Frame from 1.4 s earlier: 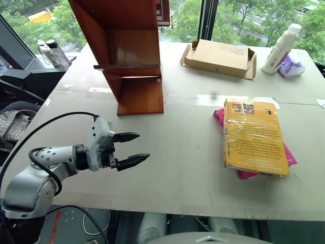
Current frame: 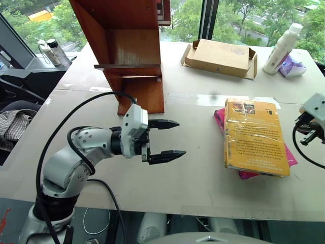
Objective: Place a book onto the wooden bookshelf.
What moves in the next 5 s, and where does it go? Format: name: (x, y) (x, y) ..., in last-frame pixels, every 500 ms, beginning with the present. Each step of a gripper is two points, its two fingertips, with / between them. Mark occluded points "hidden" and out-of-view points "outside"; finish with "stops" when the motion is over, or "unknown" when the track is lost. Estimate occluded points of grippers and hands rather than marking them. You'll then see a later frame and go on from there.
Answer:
yellow paperback book: (253, 135) (246, 132) (240, 132) (239, 132) (239, 132) (239, 132) (240, 131) (219, 114) (190, 87) (168, 60) (153, 58)
left gripper: (180, 125)/(186, 152) (180, 127)/(187, 155) (177, 125)/(186, 148) (196, 124)/(201, 127) (204, 126)/(208, 123) (222, 132)/(228, 130) (226, 133)/(230, 129) (202, 120)/(207, 119) (166, 99)/(175, 104) (138, 76)/(150, 85) (136, 65)/(144, 77)
right gripper: (295, 121)/(297, 129) (271, 120)/(273, 125) (274, 123)/(271, 128) (305, 129)/(291, 152) (322, 130)/(308, 156) (323, 131)/(306, 155) (321, 135)/(302, 160) (321, 120)/(302, 143) (323, 91)/(307, 115) (323, 72)/(307, 95) (312, 73)/(300, 97)

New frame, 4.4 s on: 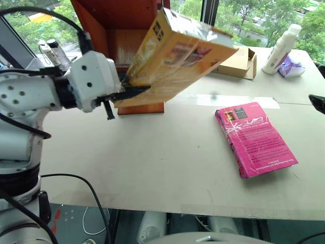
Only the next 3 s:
yellow paperback book: (171, 60) (156, 58) (140, 56) (131, 57) (134, 59) (137, 56) (137, 56)
left gripper: (138, 78)/(151, 86) (137, 67)/(145, 78) (135, 56)/(139, 70) (135, 51)/(136, 66) (136, 50)/(141, 72) (140, 81)/(152, 107) (135, 136)/(149, 151)
right gripper: (324, 72)/(309, 95) (314, 72)/(301, 97) (304, 73)/(294, 99) (298, 75)/(290, 100) (301, 76)/(293, 102) (310, 100)/(299, 122) (323, 140)/(310, 156)

